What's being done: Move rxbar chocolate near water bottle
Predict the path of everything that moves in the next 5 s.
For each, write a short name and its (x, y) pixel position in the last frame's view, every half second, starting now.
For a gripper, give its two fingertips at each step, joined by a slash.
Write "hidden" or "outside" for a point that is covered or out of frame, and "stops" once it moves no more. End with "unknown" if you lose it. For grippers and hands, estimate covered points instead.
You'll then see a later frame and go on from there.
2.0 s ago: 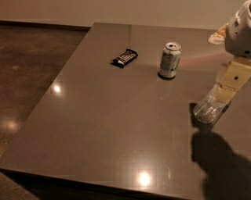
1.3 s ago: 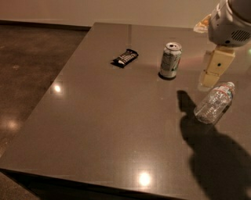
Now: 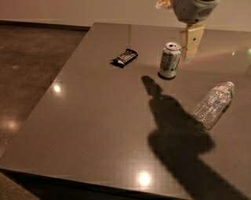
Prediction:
robot gripper: (156, 6)/(186, 61) (155, 6)/(185, 61) (144, 8)/(179, 59) (131, 11)/(170, 56) (122, 15)/(164, 53) (115, 21)/(160, 52) (111, 29)/(157, 54) (110, 35)/(155, 56) (108, 40)/(153, 59) (107, 45)/(151, 61) (105, 48)/(149, 63)

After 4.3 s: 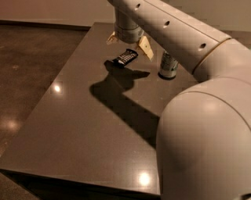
black chocolate rxbar: (125, 58) (125, 58) (125, 58) (125, 58) (125, 58) (125, 58) (126, 58) (130, 58) (134, 57) (139, 56) (145, 56)
robot gripper: (107, 43)/(151, 61) (106, 47)/(149, 63) (104, 50)/(147, 64) (103, 52)/(145, 66) (104, 54)/(146, 66) (112, 58)/(137, 66) (117, 61)/(131, 65) (120, 60)/(134, 64) (124, 57)/(138, 63) (127, 54)/(143, 61) (134, 53)/(149, 62)

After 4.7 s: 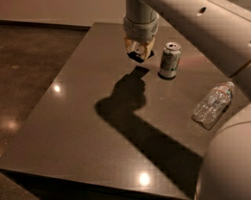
black chocolate rxbar: (140, 55) (148, 57) (155, 58) (162, 60) (167, 62) (169, 63) (174, 65) (178, 72) (182, 79) (185, 84) (186, 88)
silver and green soda can: (170, 61) (172, 61) (175, 61) (177, 62) (180, 62) stops
robot gripper: (129, 53)/(144, 61) (136, 54)/(152, 62) (143, 54)/(160, 63) (150, 55)/(167, 65) (156, 56)/(172, 67) (157, 57)/(173, 68) (161, 60)/(178, 70) (165, 67)/(183, 77) (168, 74)/(186, 84) (171, 79)/(190, 90) (172, 83)/(191, 93)

